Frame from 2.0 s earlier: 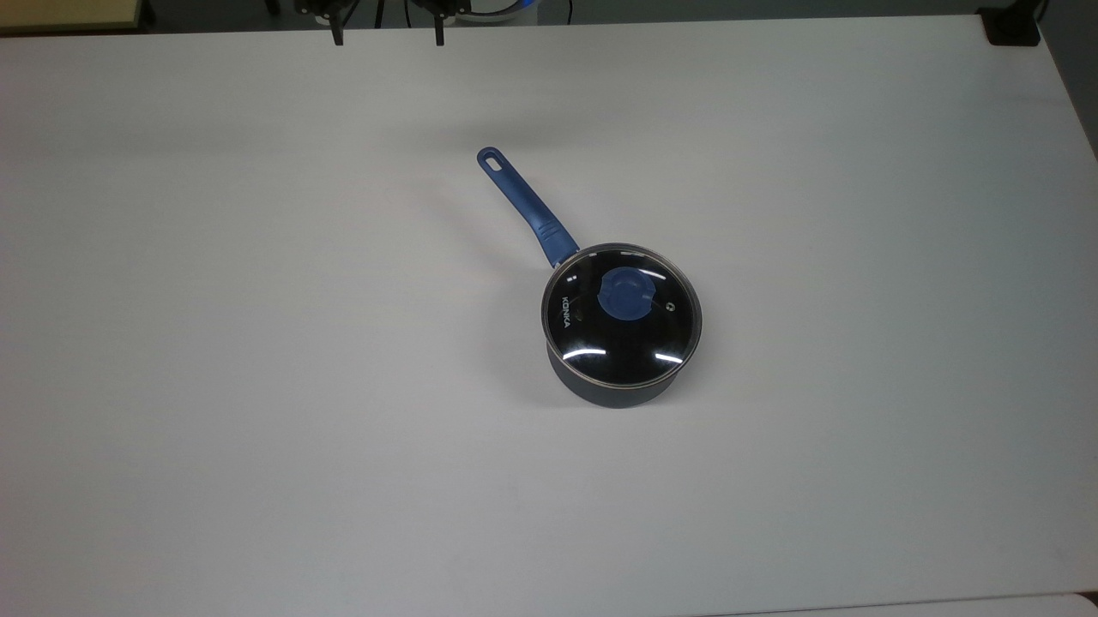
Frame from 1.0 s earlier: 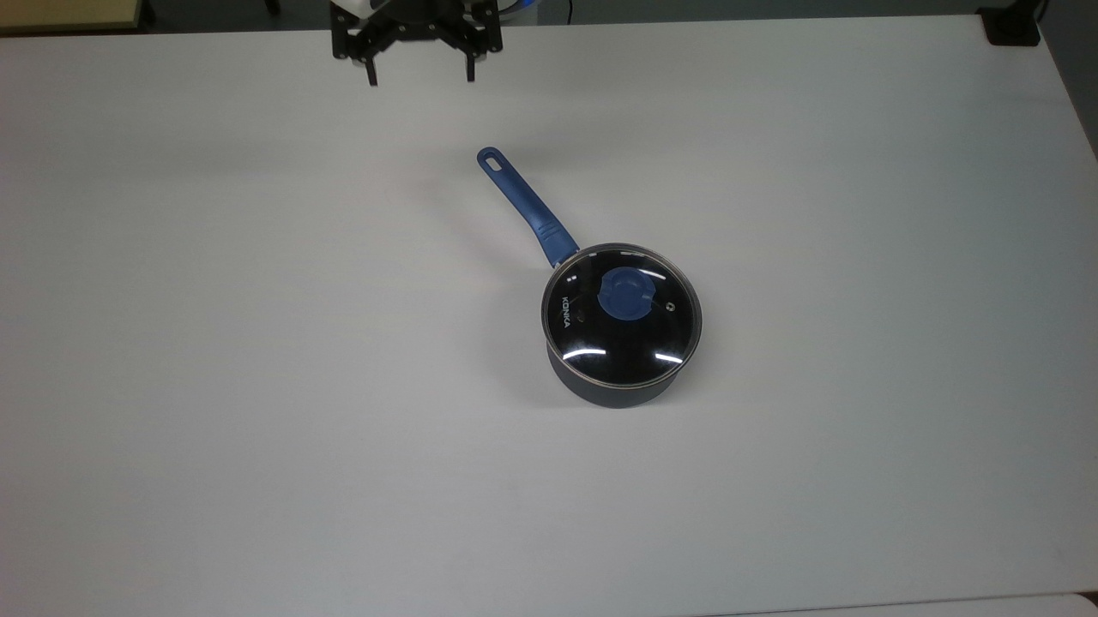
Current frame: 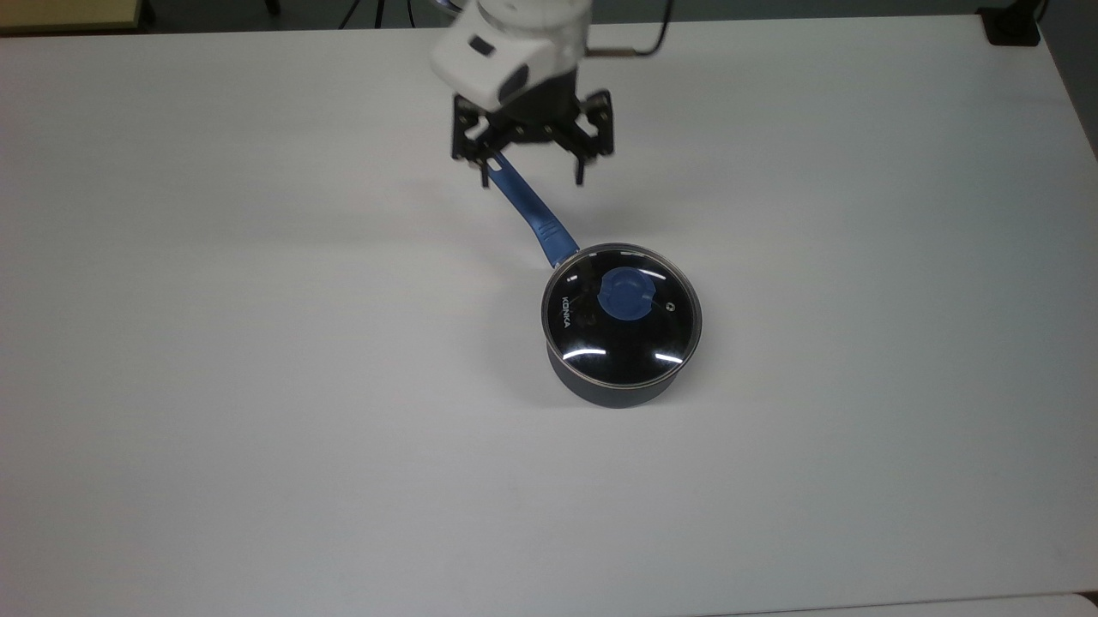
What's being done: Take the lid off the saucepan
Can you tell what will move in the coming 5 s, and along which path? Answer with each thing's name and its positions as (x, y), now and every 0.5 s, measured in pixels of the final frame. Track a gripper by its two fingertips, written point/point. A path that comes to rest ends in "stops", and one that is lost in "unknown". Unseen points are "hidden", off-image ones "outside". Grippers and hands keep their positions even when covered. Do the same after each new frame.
glass lid with blue knob: (623, 314) (623, 314) (623, 314) (627, 316) (635, 320) (635, 320) (635, 320) (638, 319) (638, 311) (622, 290) (522, 291)
gripper: (488, 179)/(574, 177) (532, 248)/(616, 245) (582, 276)/(667, 280) (599, 313)/(682, 321) (601, 321)/(687, 329) (586, 318)/(671, 312) (606, 306)/(687, 293) (618, 309)/(670, 301) (616, 302)/(668, 294) (611, 273)/(665, 265) (509, 276)/(565, 272)

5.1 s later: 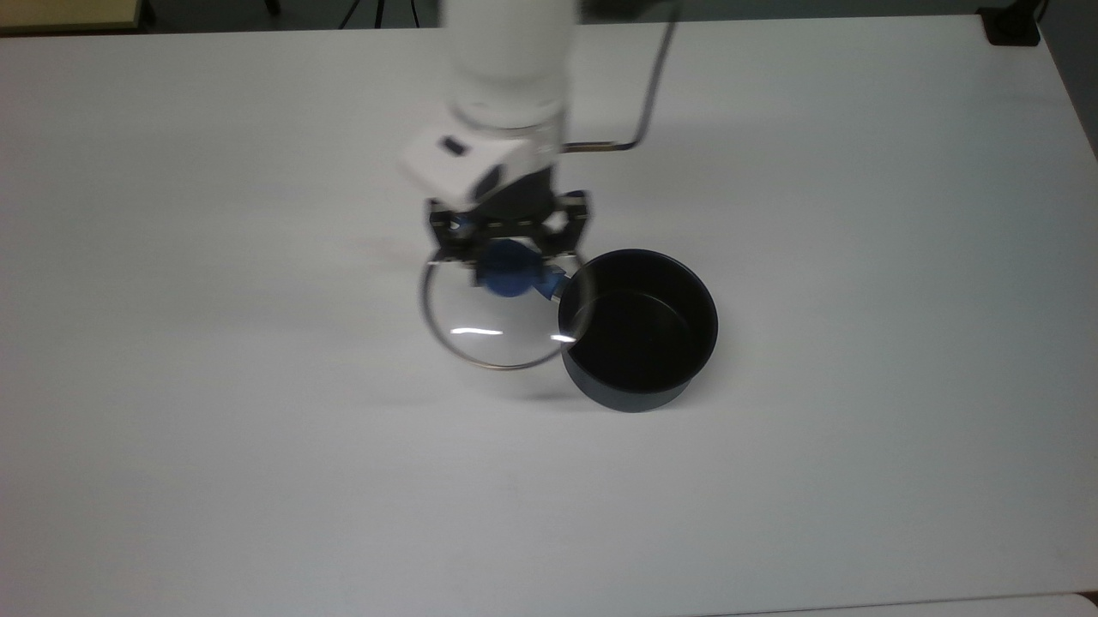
glass lid with blue knob: (508, 291) (385, 285) (320, 262) (334, 234) (375, 201) (397, 183) (400, 181) (409, 186) (418, 191) stops
gripper: (485, 277)/(542, 274) (352, 271)/(408, 273) (286, 250)/(339, 253) (299, 220)/(349, 221) (352, 181)/(400, 177) (378, 167)/(424, 161) (377, 166)/(422, 159) (393, 175)/(436, 166) (383, 175)/(448, 162) (353, 127)/(432, 127) (330, 41)/(421, 44)

